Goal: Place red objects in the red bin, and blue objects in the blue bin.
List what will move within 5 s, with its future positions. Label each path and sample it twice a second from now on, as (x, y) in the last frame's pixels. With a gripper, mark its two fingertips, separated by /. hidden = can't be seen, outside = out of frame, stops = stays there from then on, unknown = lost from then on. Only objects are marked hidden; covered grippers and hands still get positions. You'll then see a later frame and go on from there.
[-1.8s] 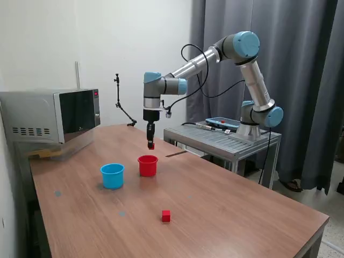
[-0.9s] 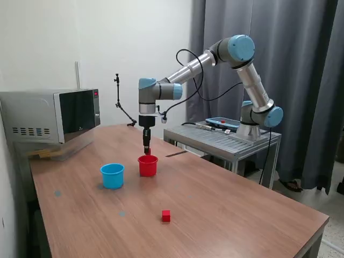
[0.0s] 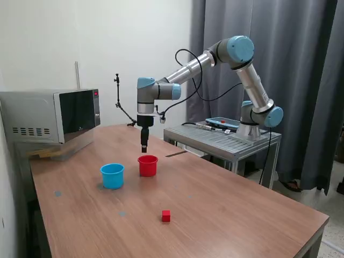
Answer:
gripper: (145, 147)/(144, 153) (142, 145)/(146, 150) (141, 148)/(155, 153) (143, 148)/(163, 150) (146, 154)/(169, 155) (147, 167)/(171, 168) (152, 181)/(177, 181) (159, 195)/(185, 194) (162, 202)/(188, 201) (158, 204)/(184, 203) (158, 211)/(184, 209)

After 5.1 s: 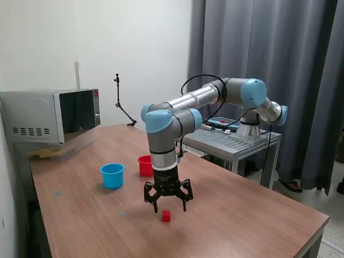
small red cube: (166, 216) (166, 216) (166, 216) (166, 216) (171, 216) (172, 215) (164, 199) (156, 174) (156, 156) (155, 146) (151, 146)
gripper: (158, 212)/(185, 210) (160, 214)/(187, 213) (161, 216)/(187, 214) (162, 219)/(187, 217) (175, 221)/(175, 221) (173, 220)/(173, 220) (165, 204)/(165, 204) (158, 180)/(158, 180) (158, 157)/(158, 157) (158, 150)/(158, 150) (150, 150)/(150, 150)

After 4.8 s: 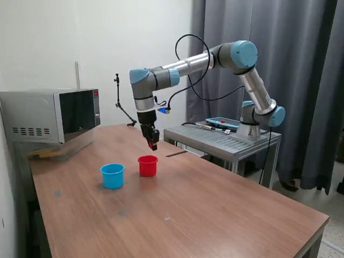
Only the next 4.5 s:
gripper: (153, 149)/(153, 149) (149, 153)/(149, 153) (149, 154)/(149, 154) (148, 154)/(148, 154) (145, 148)/(150, 155) (145, 146)/(150, 153) (150, 127)/(156, 132) (174, 109)/(183, 112) (203, 100)/(216, 102) (224, 86)/(241, 87)

